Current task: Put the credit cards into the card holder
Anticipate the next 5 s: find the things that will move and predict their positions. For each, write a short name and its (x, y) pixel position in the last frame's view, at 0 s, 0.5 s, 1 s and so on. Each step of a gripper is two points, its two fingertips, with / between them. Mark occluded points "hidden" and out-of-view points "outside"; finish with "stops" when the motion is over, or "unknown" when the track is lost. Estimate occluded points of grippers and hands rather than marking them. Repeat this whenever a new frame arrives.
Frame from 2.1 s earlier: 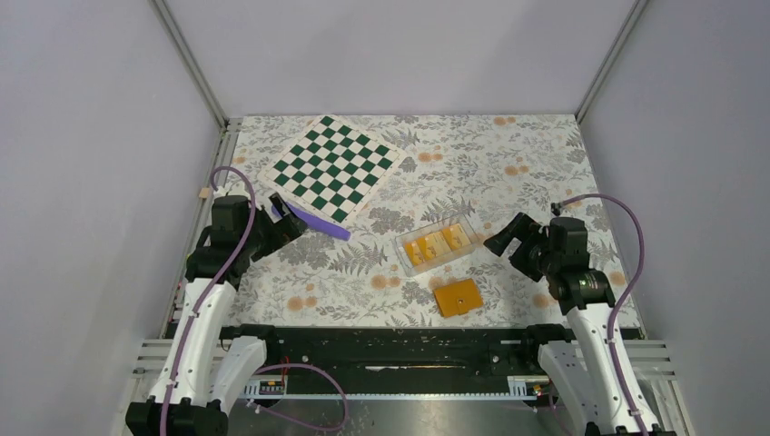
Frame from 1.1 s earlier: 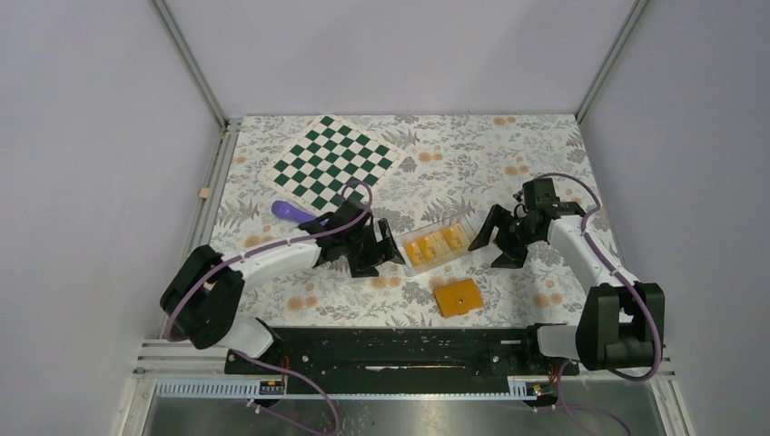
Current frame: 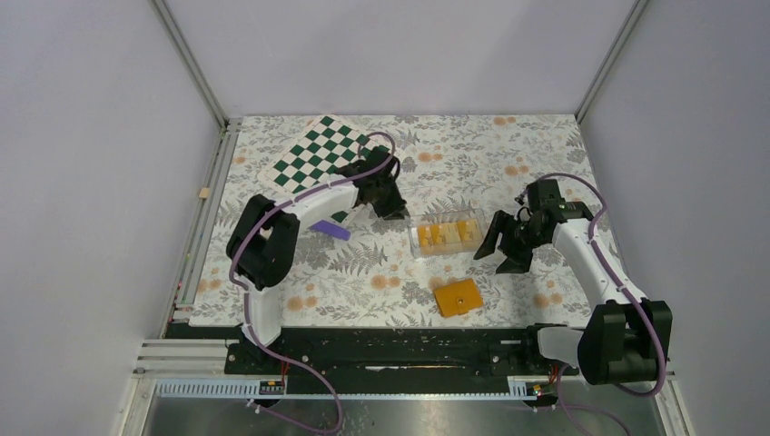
orange card holder: (457, 297) (457, 297) (457, 297) (457, 298) (458, 299) (453, 297) (452, 299) (450, 298) (442, 294) (438, 297) (437, 305)
robot's left gripper: (403, 216)/(407, 214) (380, 246)/(410, 238) (423, 270)/(451, 274) (435, 284)/(462, 289) (433, 300)/(457, 302) (431, 307)/(454, 302) (434, 307)/(454, 301) (433, 306)/(451, 300) (432, 306)/(450, 301) (426, 306)/(444, 302) (420, 294)/(438, 289)
robot's right gripper: (475, 258)/(496, 270) (475, 274)/(497, 287) (468, 292)/(486, 310) (469, 293)/(486, 311) (465, 292)/(476, 303) (460, 284)/(469, 292) (463, 290)/(474, 297) (462, 294)/(476, 303) (449, 284)/(457, 289) (446, 288)/(450, 290) (447, 296)/(461, 301)

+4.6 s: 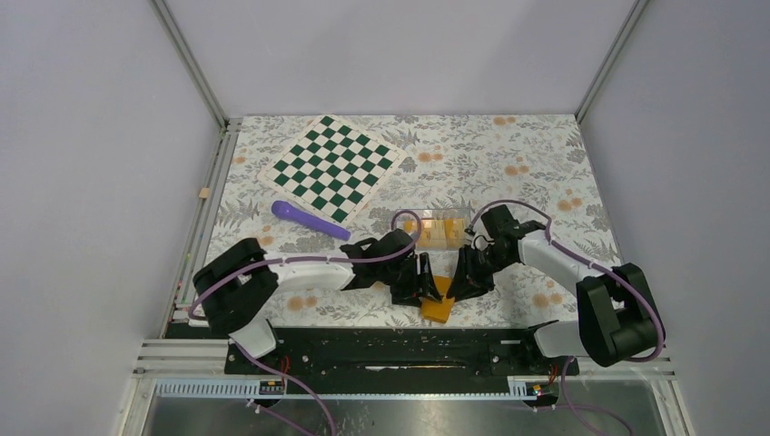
orange card holder: (438, 299) (437, 308) (433, 310) (426, 304) (423, 280) (417, 256) (413, 251) (410, 256) (408, 261) stops
robot's left gripper: (423, 303)/(441, 299) (414, 297)/(434, 291) (415, 313)/(432, 307) (416, 311)/(432, 306) (402, 279)/(420, 270) (401, 264)/(411, 259) (412, 264)/(413, 263) (406, 264)/(408, 264) (403, 276)/(405, 276) stops
robot's right gripper: (447, 296)/(453, 299) (450, 298)/(465, 303) (441, 309)/(453, 318) (436, 297)/(436, 297) (437, 278)/(437, 278) (432, 249)/(432, 249) (429, 245)/(429, 245) (434, 244)/(459, 252) (412, 262)/(436, 263) (412, 266)/(424, 266) (443, 267)/(452, 267)

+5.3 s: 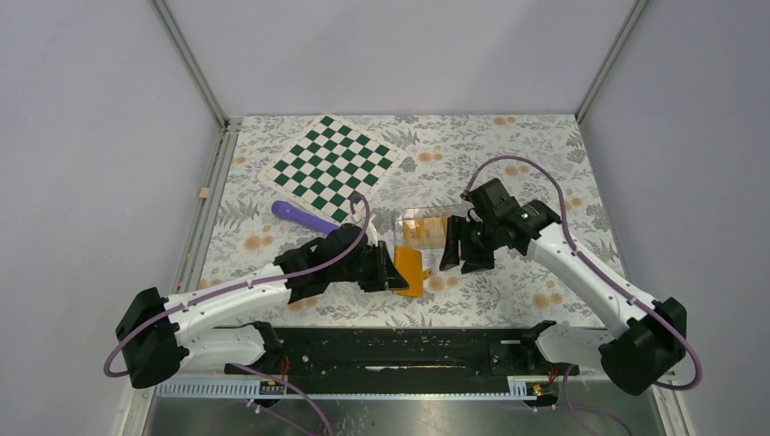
orange card holder: (409, 271) (413, 271) (410, 273) (413, 277) (414, 280) (402, 291) (420, 300) (422, 280) (416, 275) (415, 282) (412, 272)
robot's left gripper: (405, 285)/(407, 285) (411, 285)/(413, 284) (400, 286)/(415, 283) (357, 242)/(383, 251) (381, 237)/(390, 276) (409, 241)/(408, 282) (411, 266)/(411, 268) (398, 261)/(398, 261) (391, 256)/(391, 257) (390, 247)/(395, 265) (365, 246)/(387, 258)
robot's right gripper: (441, 268)/(461, 270) (429, 276)/(439, 278) (429, 272)/(429, 272) (423, 251)/(423, 251) (421, 262)/(421, 262) (420, 260)/(420, 260) (417, 258)/(417, 258) (412, 250)/(416, 247) (416, 258)/(423, 249) (413, 256)/(413, 256) (415, 246)/(415, 246)

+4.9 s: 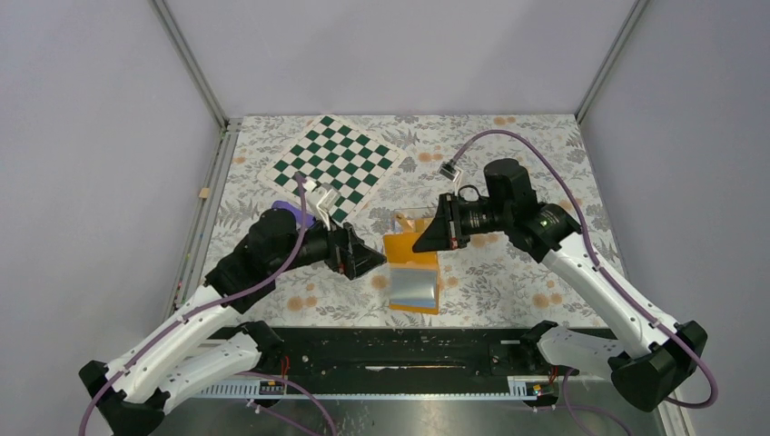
orange card holder: (411, 273) (413, 261) (411, 261) (408, 264) (403, 265) (404, 260) (401, 261) (397, 270) (400, 279) stops
robot's left gripper: (365, 242)/(387, 256) (366, 269)/(387, 272) (374, 267)/(392, 271) (381, 260)/(396, 264) (386, 249)/(395, 253) (393, 252)/(394, 252) (388, 253)/(388, 254) (386, 261)/(387, 261) (392, 271)/(392, 271) (394, 276)/(394, 276) (386, 268)/(396, 272)
robot's right gripper: (414, 247)/(414, 247) (417, 238)/(417, 238) (416, 236)/(416, 236) (411, 241)/(411, 241) (408, 241)/(408, 241) (408, 237)/(408, 238) (414, 238)/(425, 235) (414, 269)/(434, 250) (410, 265)/(435, 245) (399, 280)/(417, 259) (404, 282)/(404, 282)

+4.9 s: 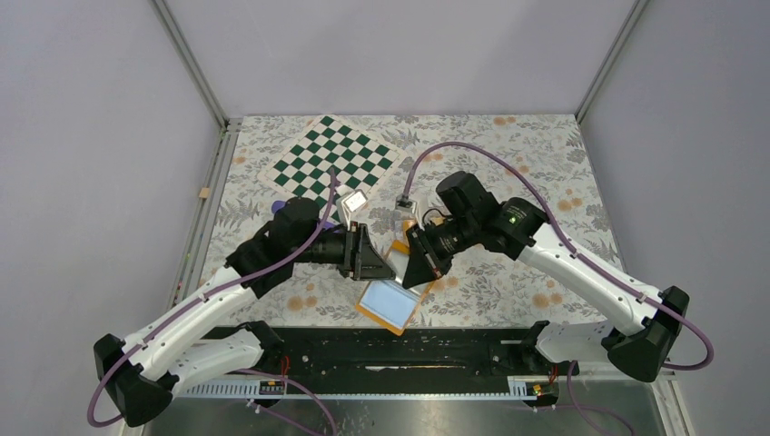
orange card holder: (398, 288) (415, 245) (412, 242) (409, 247) (410, 256) (413, 261) (414, 267) (416, 281) (427, 291) (436, 292) (439, 291)
robot's left gripper: (389, 269)/(396, 273) (366, 255)/(383, 259) (390, 247)/(396, 244) (395, 247)/(395, 247) (391, 259)/(392, 259) (387, 260)/(391, 261) (358, 257)/(378, 256) (355, 260)/(376, 258) (356, 259)/(376, 258) (357, 258)/(378, 257) (369, 264)/(389, 261)
robot's right gripper: (404, 284)/(404, 284) (422, 246)/(422, 246) (417, 242)/(417, 242) (415, 244)/(422, 248) (415, 253)/(416, 253) (421, 258)/(421, 258) (423, 261)/(423, 261) (424, 275)/(424, 275) (436, 286)/(442, 288) (447, 286)/(469, 287) (458, 293)/(480, 293)

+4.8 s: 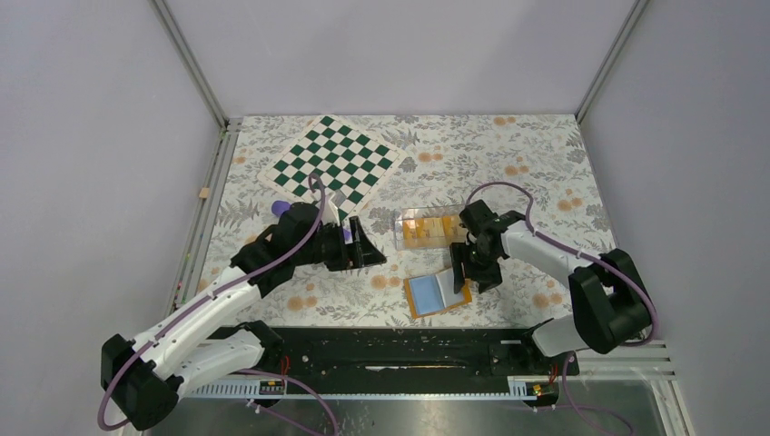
robot's left gripper: (365, 261)/(385, 258) (372, 264)/(391, 261) (366, 266)/(387, 262) (354, 261)/(377, 254) (339, 245)/(363, 237) (316, 227)/(342, 220) (325, 236)/(351, 226) (362, 266)/(389, 255) (409, 291)/(417, 289) (411, 292)/(412, 292) (410, 272)/(422, 271)
robot's right gripper: (456, 291)/(478, 291) (460, 292)/(472, 292) (456, 296)/(465, 297) (448, 289)/(466, 291) (462, 245)/(486, 255) (474, 235)/(496, 249) (464, 245)/(487, 256) (437, 268)/(443, 269) (446, 292)/(447, 292) (451, 294)/(452, 294) (450, 249)/(463, 249)

